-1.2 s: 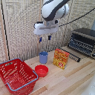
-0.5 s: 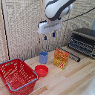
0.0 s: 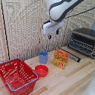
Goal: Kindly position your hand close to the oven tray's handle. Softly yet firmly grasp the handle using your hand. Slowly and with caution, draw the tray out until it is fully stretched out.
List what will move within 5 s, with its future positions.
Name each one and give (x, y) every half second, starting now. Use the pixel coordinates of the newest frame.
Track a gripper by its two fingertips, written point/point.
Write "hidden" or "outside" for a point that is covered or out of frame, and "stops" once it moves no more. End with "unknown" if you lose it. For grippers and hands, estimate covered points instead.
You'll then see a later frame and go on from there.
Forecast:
gripper: (57, 34)/(51, 38) (59, 32)/(53, 37) (60, 32)/(55, 37) (64, 35)/(59, 41) (71, 35)/(67, 41) (75, 36)/(70, 42) (79, 37)/(74, 43) (82, 41)/(77, 46) (85, 43)/(80, 48) (85, 44)/(81, 48) (84, 44)/(84, 45)

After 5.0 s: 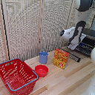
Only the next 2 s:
dark metal oven tray: (86, 43) (86, 43) (84, 44) (82, 44) (80, 45)
gripper: (84, 44)/(84, 45) (84, 44)/(84, 44) (84, 44)/(84, 44) (79, 46)/(79, 46) (77, 46)/(76, 46)

